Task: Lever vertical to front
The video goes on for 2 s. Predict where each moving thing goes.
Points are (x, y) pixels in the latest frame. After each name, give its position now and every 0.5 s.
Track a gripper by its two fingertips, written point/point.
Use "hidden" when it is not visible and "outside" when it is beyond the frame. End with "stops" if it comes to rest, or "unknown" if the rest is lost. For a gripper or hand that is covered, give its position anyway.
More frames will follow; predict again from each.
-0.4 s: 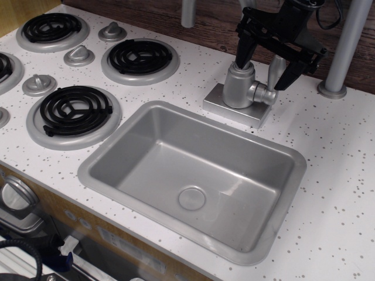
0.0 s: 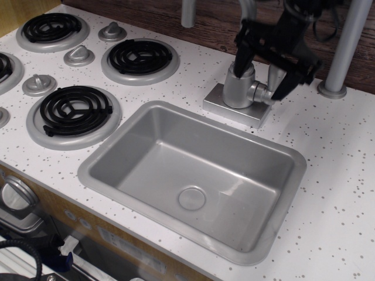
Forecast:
silver faucet lever: (274, 78) (274, 78) (274, 78) (270, 87) (266, 96)
black robot gripper: (237, 77)/(274, 100) (247, 67)/(282, 89) (254, 64)/(287, 85) (252, 80)/(280, 96) (250, 96)/(272, 107)

